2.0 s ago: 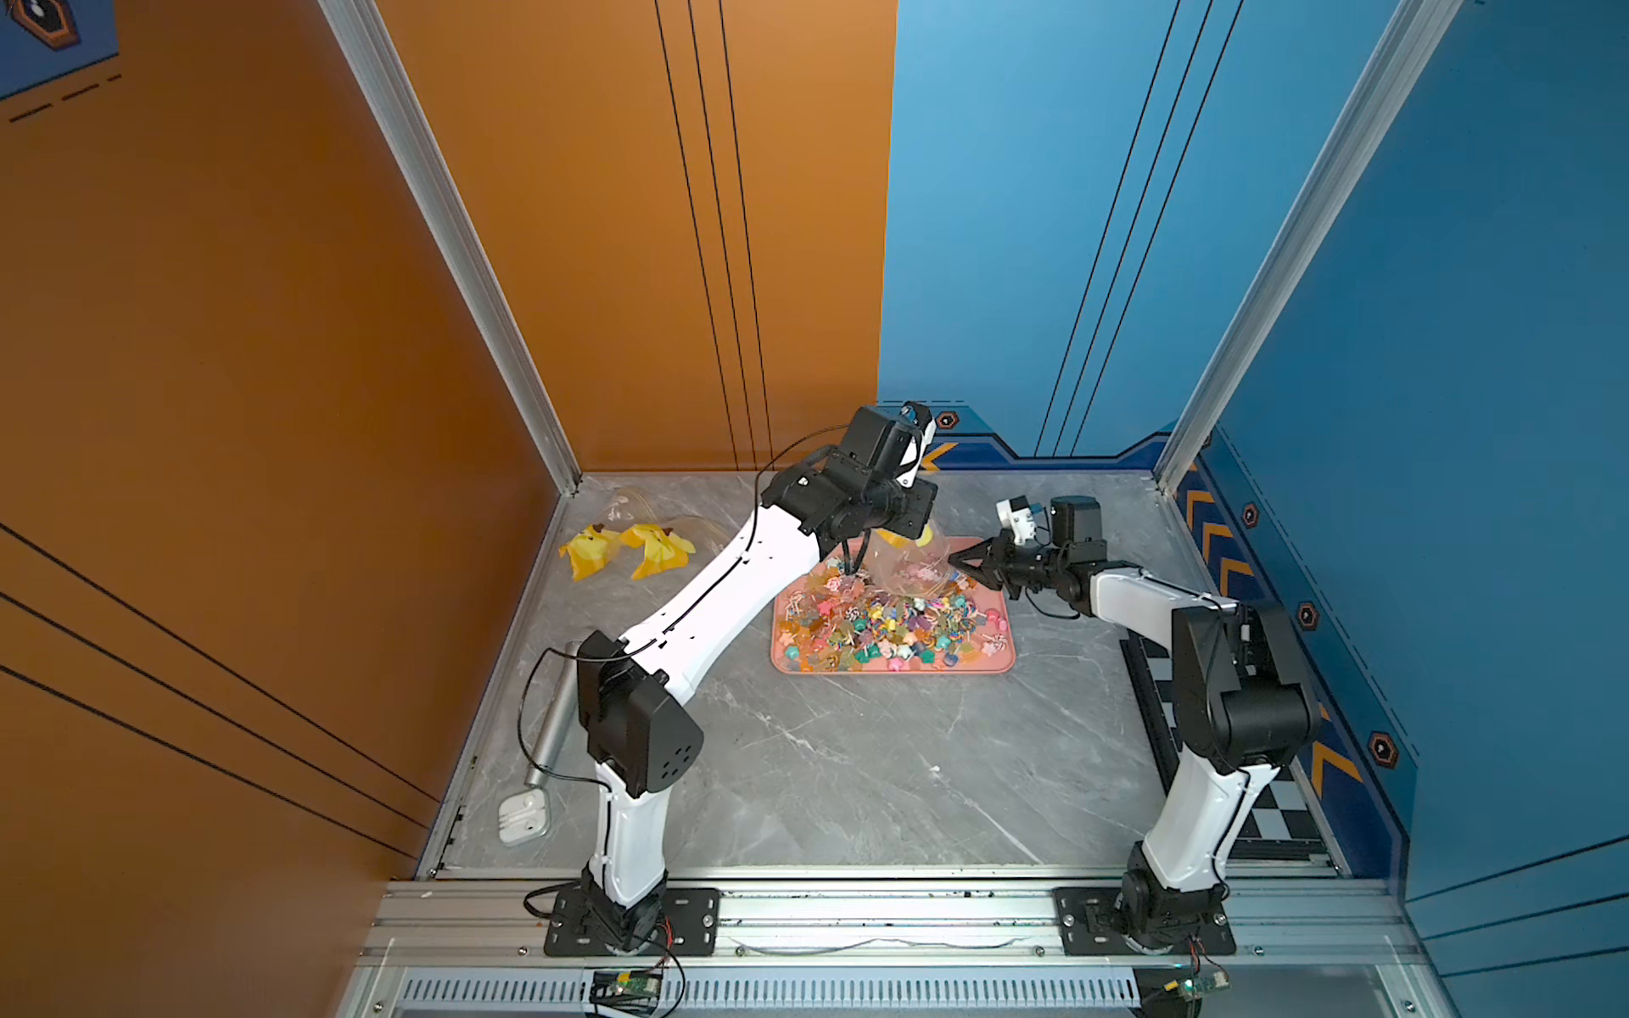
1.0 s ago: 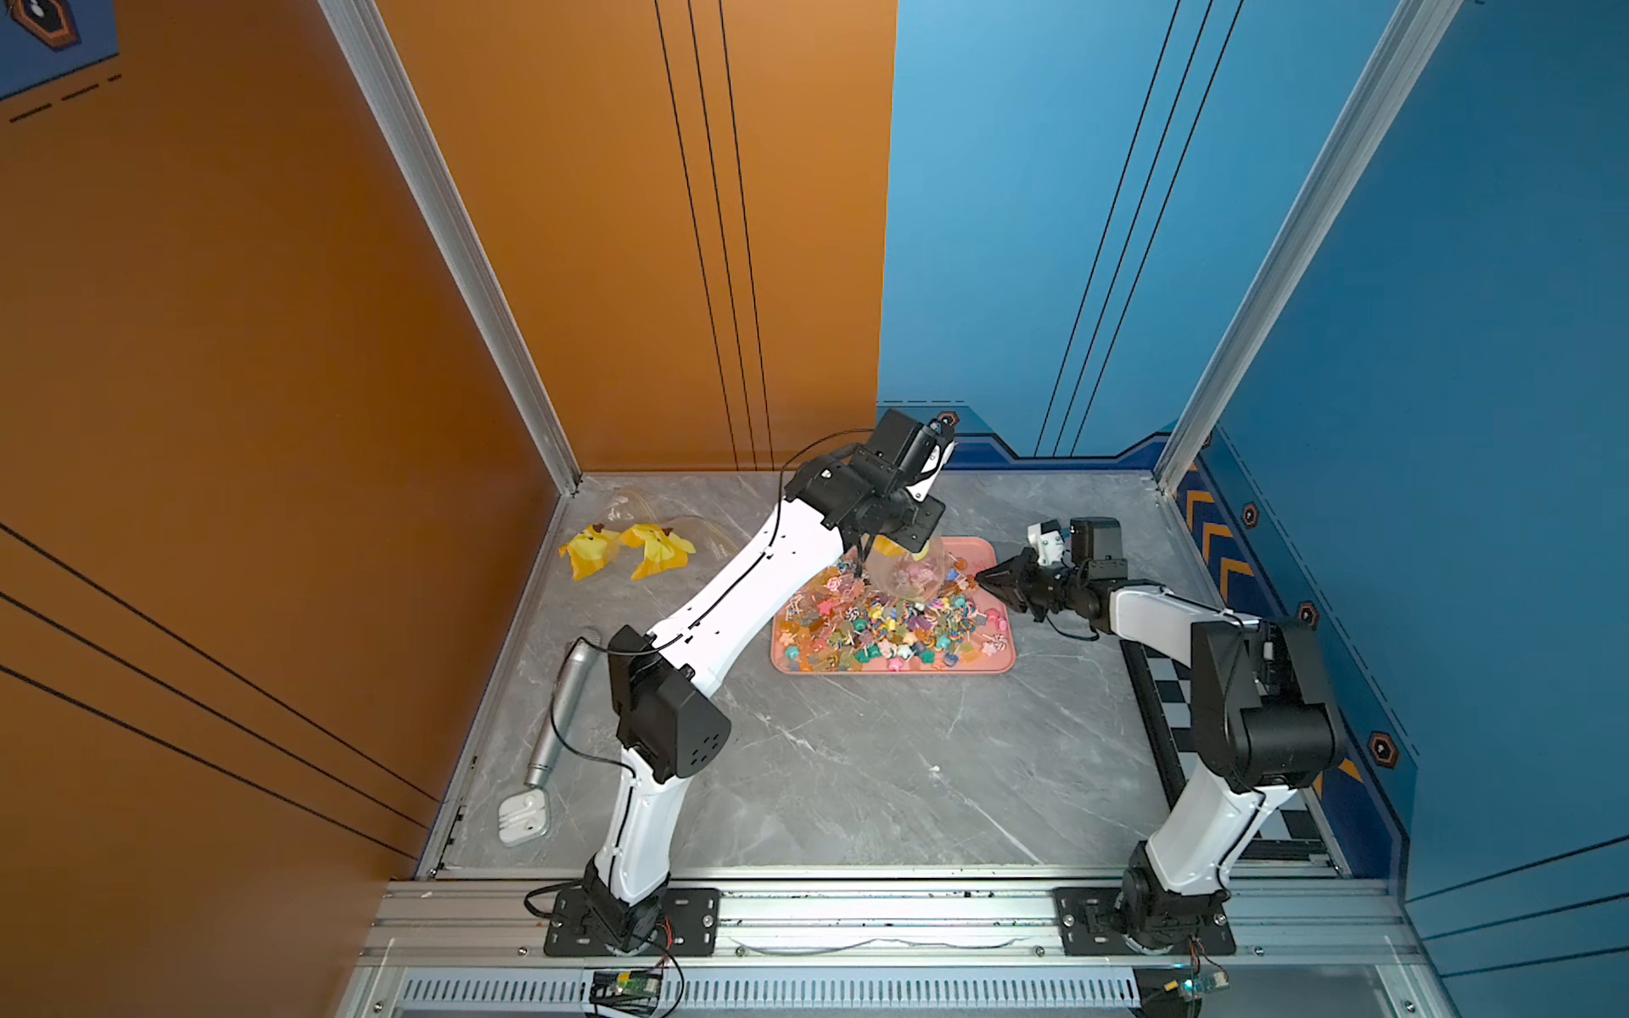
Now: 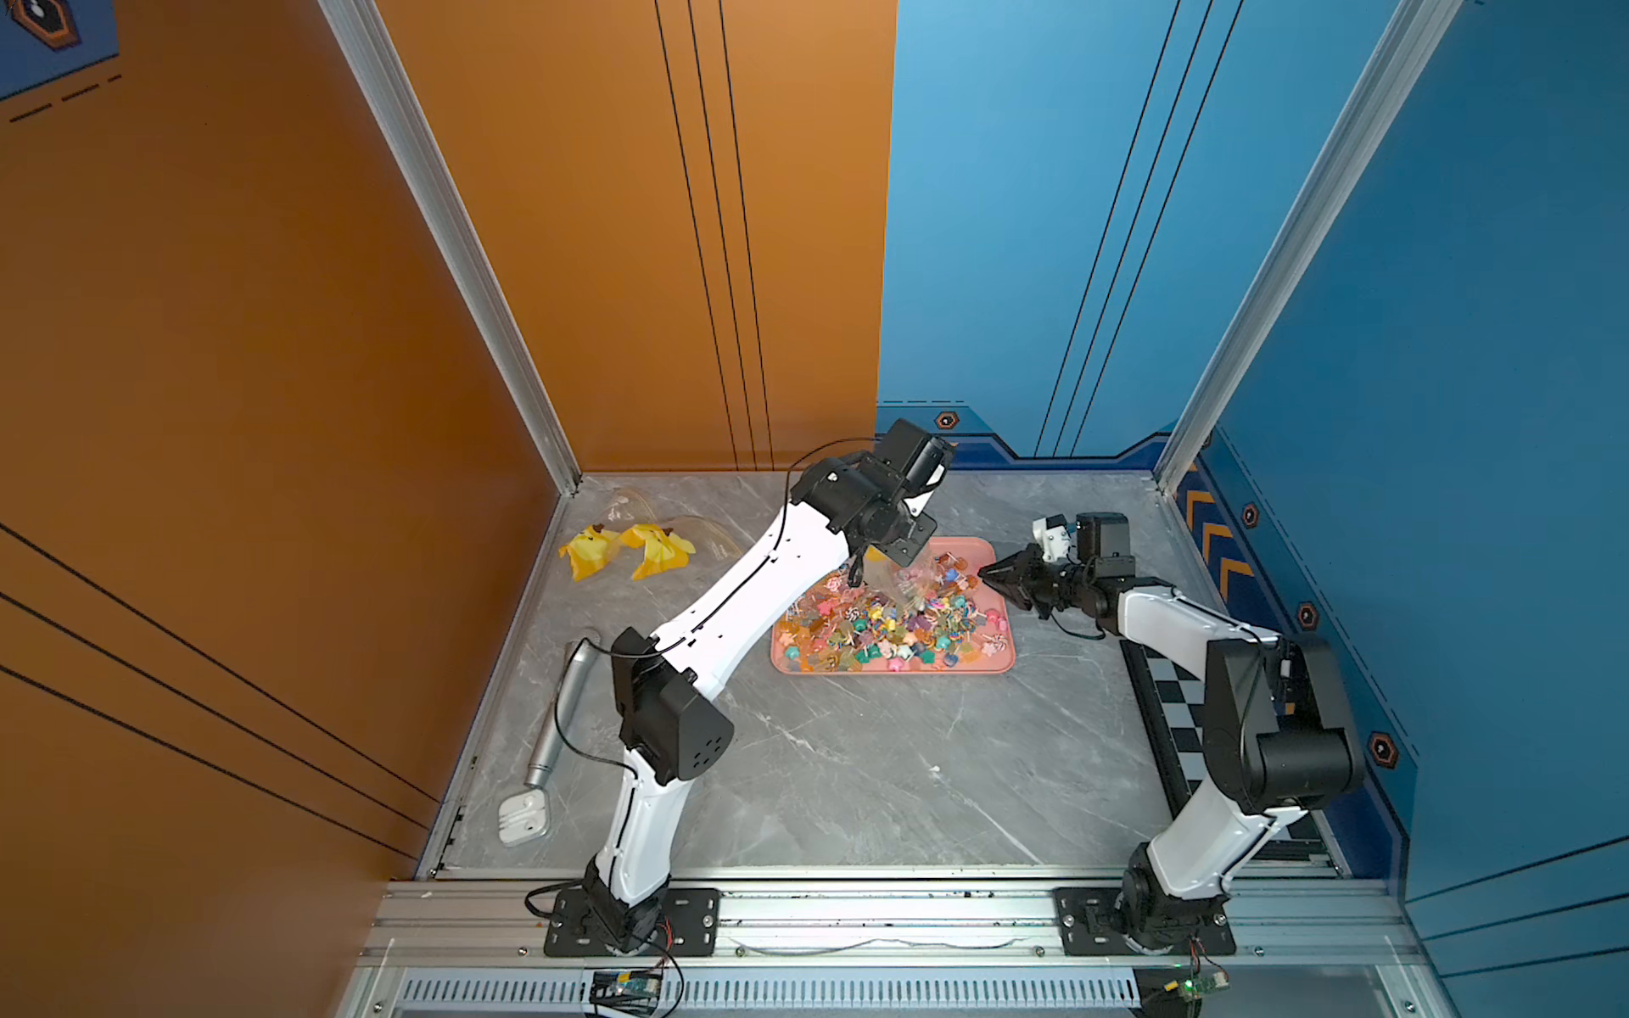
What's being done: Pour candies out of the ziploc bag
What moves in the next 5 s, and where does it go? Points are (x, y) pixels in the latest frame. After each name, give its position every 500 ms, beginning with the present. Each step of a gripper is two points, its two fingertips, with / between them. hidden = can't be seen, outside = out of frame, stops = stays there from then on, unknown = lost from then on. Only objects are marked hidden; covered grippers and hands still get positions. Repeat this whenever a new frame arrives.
clear ziploc bag with yellow print: (891, 570) (851, 543) (785, 531) (731, 537) (705, 557) (690, 583) (692, 580) (687, 580) (675, 593) stops
robot's left gripper: (900, 526)/(901, 527) (848, 505)/(849, 505) (756, 503)/(757, 503) (695, 532)/(696, 531) (667, 562)/(668, 562) (656, 583)/(656, 582) (650, 586)/(651, 586) (638, 586)/(646, 580) (600, 594)/(649, 562) (604, 550)/(669, 530) (626, 574)/(698, 567)
robot's right gripper: (979, 572)/(984, 578) (981, 562)/(993, 576) (980, 570)/(993, 584) (973, 582)/(987, 595) (969, 584)/(984, 597) (967, 594)/(982, 607) (965, 600)/(981, 614) (965, 600)/(981, 614) (968, 594)/(985, 608) (990, 585)/(1013, 598) (1059, 595)/(1121, 615)

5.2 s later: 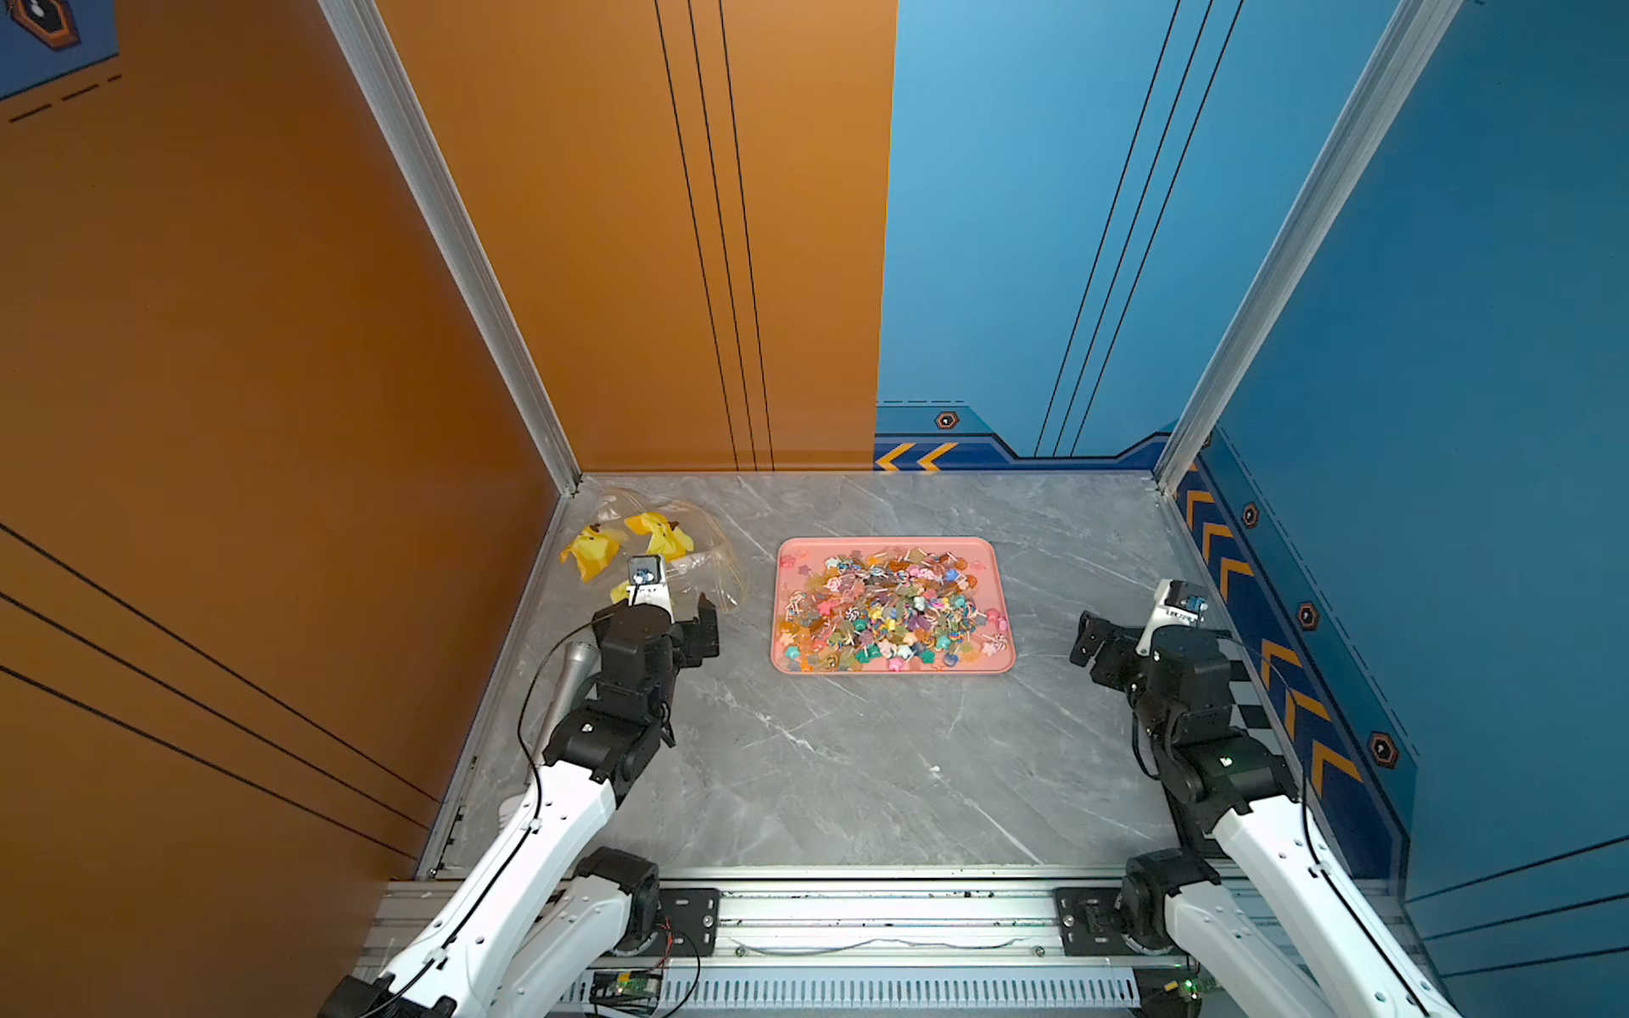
robot's left gripper: (631, 603)/(703, 599) (627, 659)/(697, 659) (614, 685)/(686, 680) (603, 690)/(677, 680) (588, 685)/(663, 670) (583, 677)/(656, 660) (583, 675)/(653, 656) (592, 676)/(660, 660) (594, 666)/(662, 651) (592, 658)/(659, 643) (591, 648)/(659, 634)
robot's right gripper: (1084, 617)/(1153, 639) (1088, 679)/(1166, 693) (1090, 674)/(1170, 687) (1079, 678)/(1160, 685) (1105, 669)/(1184, 685) (1088, 651)/(1164, 665) (1081, 641)/(1155, 654) (1071, 643)/(1143, 653) (1065, 634)/(1136, 643) stops

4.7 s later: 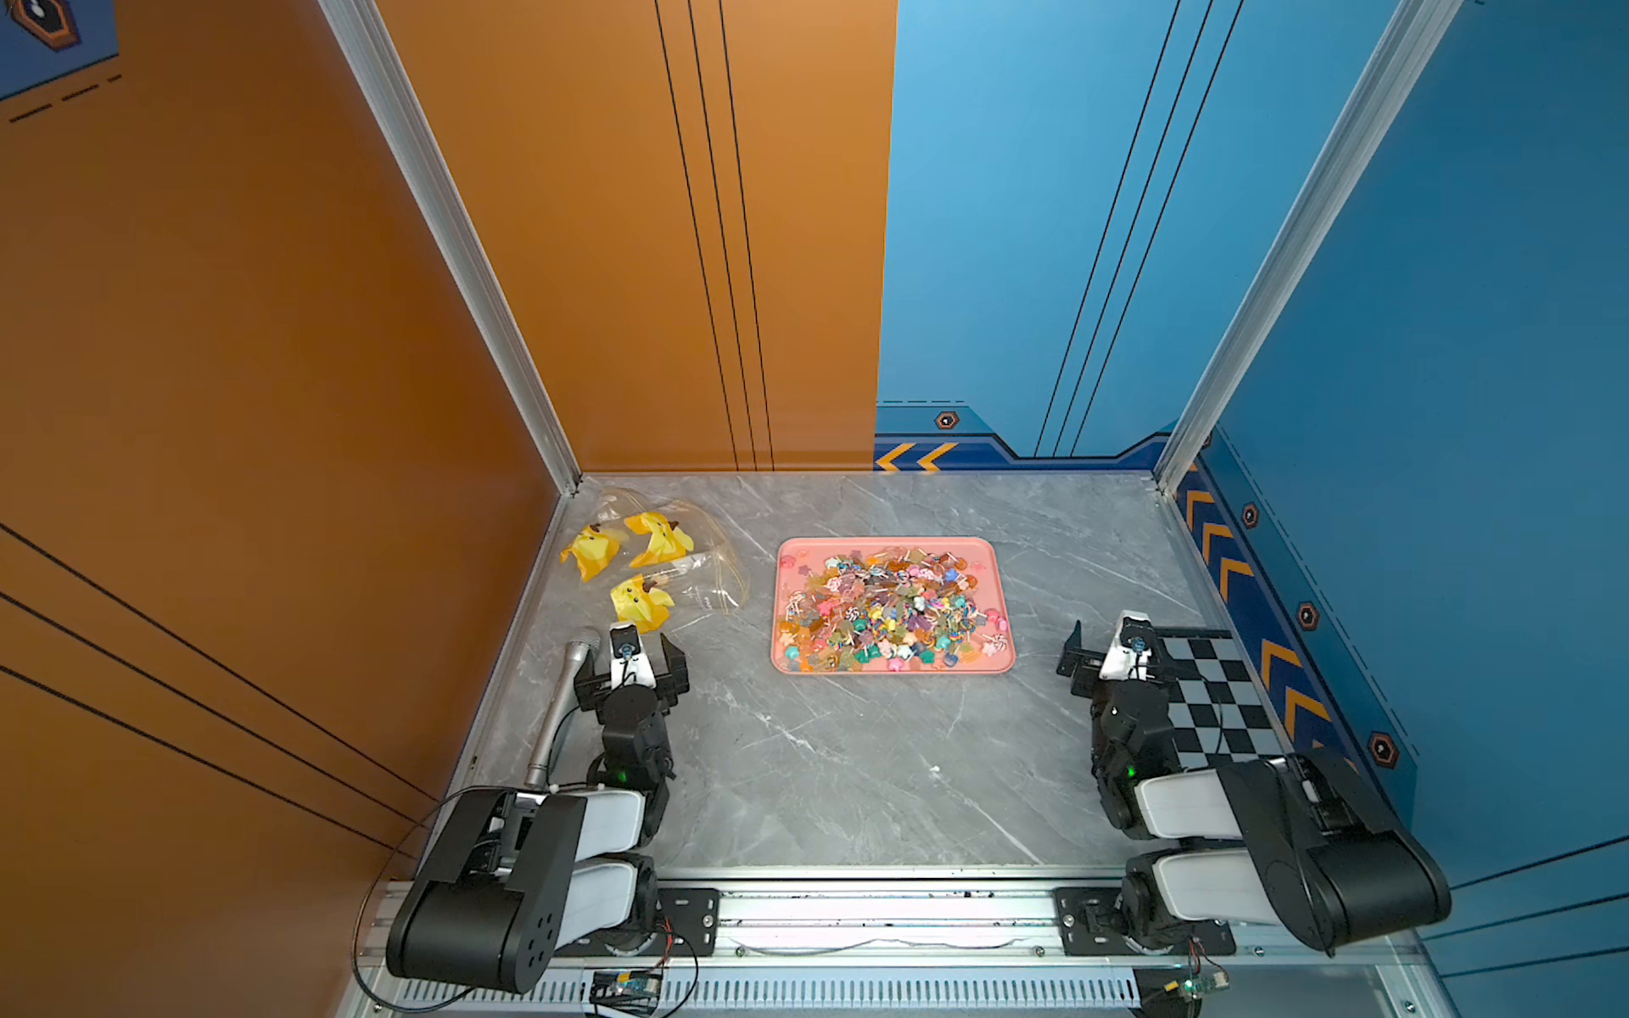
robot's left gripper: (594, 652)/(661, 638) (587, 648)/(654, 633) (576, 654)/(644, 633) (597, 646)/(663, 631) (648, 611)/(709, 613) stops
robot's right gripper: (1079, 625)/(1150, 638) (1069, 626)/(1138, 637) (1058, 627)/(1126, 633) (1056, 624)/(1124, 630) (1063, 601)/(1130, 610) stops

